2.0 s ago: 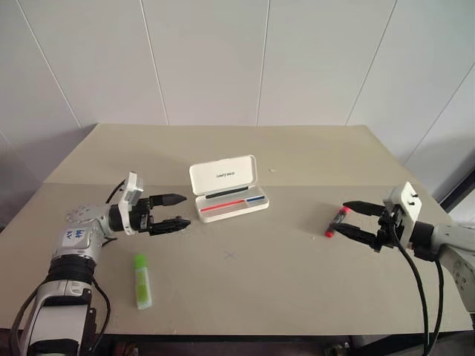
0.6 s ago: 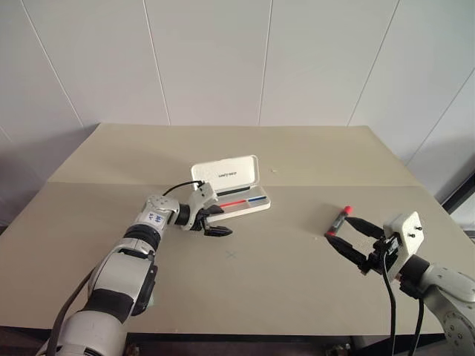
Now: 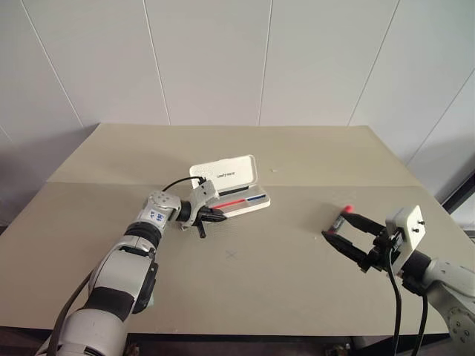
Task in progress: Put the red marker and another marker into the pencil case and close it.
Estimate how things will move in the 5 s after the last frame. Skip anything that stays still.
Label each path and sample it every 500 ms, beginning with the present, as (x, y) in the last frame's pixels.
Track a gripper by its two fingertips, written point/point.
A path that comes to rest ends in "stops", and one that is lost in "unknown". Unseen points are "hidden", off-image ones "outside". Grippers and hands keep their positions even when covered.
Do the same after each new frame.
white pencil case: (229, 188) (236, 202) (245, 220) (246, 233) (246, 234) (246, 231) (246, 232) (245, 237) stops
left gripper: (224, 214)/(227, 218) (227, 230)/(230, 235) (231, 251)/(234, 257) (230, 266)/(231, 273) (230, 263)/(231, 279) (234, 251)/(234, 292) (233, 255)/(233, 296) (235, 265)/(232, 306) (231, 235)/(232, 276) (213, 211)/(219, 245) (202, 214)/(208, 248)
right gripper: (340, 214)/(321, 232) (341, 212)/(325, 232) (343, 214)/(329, 235) (344, 214)/(331, 235) (344, 213)/(331, 235) (344, 215)/(330, 235) (339, 221)/(319, 234) (338, 219)/(318, 232) (335, 218)/(314, 229) (347, 211)/(324, 213) (349, 211)/(325, 215)

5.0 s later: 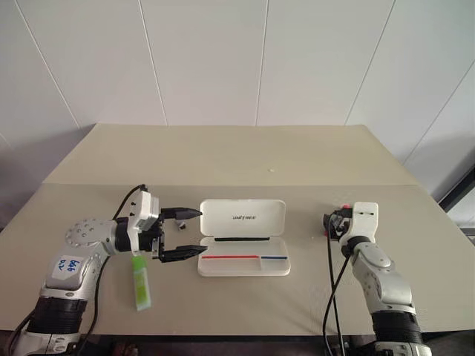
red and black marker: (337, 221) (335, 220) (332, 220) (335, 219) (336, 220) (341, 220) (341, 218) (344, 220) (353, 210) (336, 200) (271, 215)
left gripper: (202, 214)/(208, 248) (200, 211)/(206, 245) (200, 208)/(206, 241) (199, 205)/(205, 239) (200, 205)/(206, 238) (200, 205)/(206, 237) (201, 205)/(207, 238) (202, 201)/(209, 234) (202, 201)/(209, 234) (199, 203)/(206, 235) (192, 209)/(199, 242)
right gripper: (349, 211)/(325, 215) (346, 212)/(324, 214) (344, 212)/(324, 211) (342, 213)/(330, 213) (343, 211)/(330, 211) (345, 211)/(332, 211) (345, 211)/(332, 211) (348, 210)/(335, 211) (353, 198)/(342, 202) (330, 188)/(322, 194) (260, 207)/(257, 217)

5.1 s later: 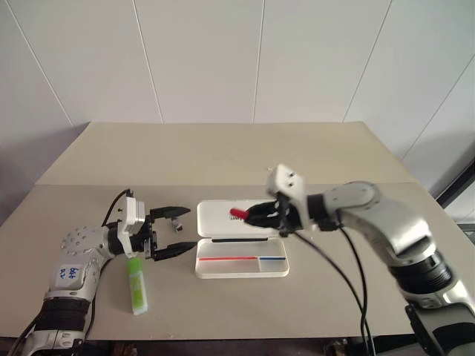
red and black marker: (258, 218) (246, 233) (243, 243) (242, 246) stops
green highlighter marker: (137, 285) (137, 285) (137, 285) (138, 284) (141, 283) (144, 281) (145, 280) (146, 271) (149, 238) (179, 244) (209, 249)
left gripper: (191, 210)/(197, 243) (185, 216)/(192, 249) (181, 217)/(188, 252) (171, 217)/(186, 246) (147, 225)/(178, 237) (133, 249)/(168, 253) (128, 268)/(159, 269) (141, 259)/(155, 261) (145, 228)/(160, 228) (181, 234)/(191, 241) (217, 239)/(222, 253)
right gripper: (246, 211)/(244, 221) (233, 221)/(231, 240) (226, 225)/(224, 251) (245, 209)/(242, 242) (291, 201)/(289, 232) (298, 203)/(296, 232) (292, 206)/(291, 233) (293, 204)/(290, 231) (294, 201)/(290, 228) (299, 200)/(294, 228) (304, 200)/(298, 227)

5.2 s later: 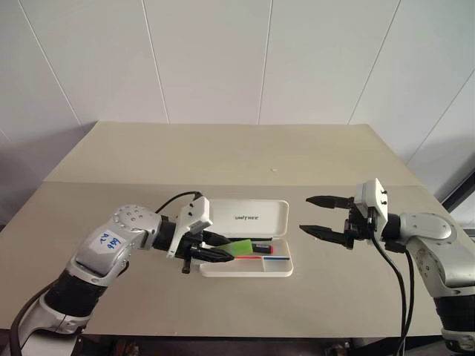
green highlighter marker: (221, 251) (225, 258) (229, 256) (231, 261) stops
left gripper: (231, 242)/(235, 258) (236, 247)/(238, 263) (240, 246)/(242, 262) (241, 245)/(242, 270) (242, 240)/(244, 272) (235, 238)/(238, 271) (229, 237)/(235, 271) (206, 220)/(217, 248) (182, 204)/(200, 226) (164, 209)/(190, 222) (163, 213)/(194, 217)

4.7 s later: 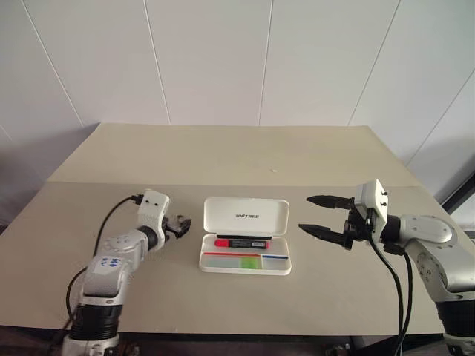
small dark eraser: (182, 222) (182, 222) (182, 222) (179, 209) (176, 193) (222, 174) (270, 220) (277, 245) (280, 258) (275, 266) (275, 266)
left gripper: (160, 212)/(190, 220) (164, 214)/(196, 215) (168, 217)/(197, 217) (172, 205)/(186, 205) (171, 188)/(180, 189) (220, 171)/(224, 178) (266, 215)/(269, 225) (273, 242)/(275, 250) (277, 254)/(279, 266) (278, 246)/(281, 273) (267, 218)/(275, 248)
right gripper: (307, 199)/(298, 225) (306, 199)/(298, 225) (305, 199)/(298, 225) (305, 199)/(298, 226) (305, 200)/(298, 226) (318, 207)/(314, 236) (323, 214)/(317, 242) (332, 218)/(324, 246) (337, 218)/(327, 247) (337, 217)/(327, 246) (335, 214)/(326, 242)

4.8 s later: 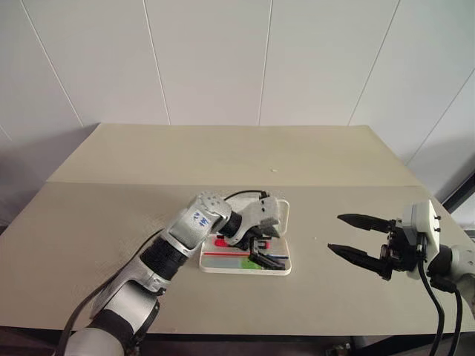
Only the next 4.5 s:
white pencil case: (246, 236) (246, 236) (246, 236) (246, 236) (246, 239) (246, 245) (245, 249) (245, 253) stops
left gripper: (279, 237)/(285, 268) (249, 191)/(260, 218) (222, 178)/(228, 190) (201, 185)/(202, 187) (203, 200)/(203, 204) (212, 216)/(213, 220) (218, 227)/(218, 231) (224, 237)/(223, 241) (228, 232)/(227, 236) (230, 220)/(230, 225)
right gripper: (337, 217)/(327, 245) (333, 211)/(324, 239) (328, 208)/(320, 237) (329, 205)/(323, 234) (331, 203)/(325, 232) (332, 205)/(326, 233) (334, 207)/(331, 236) stops

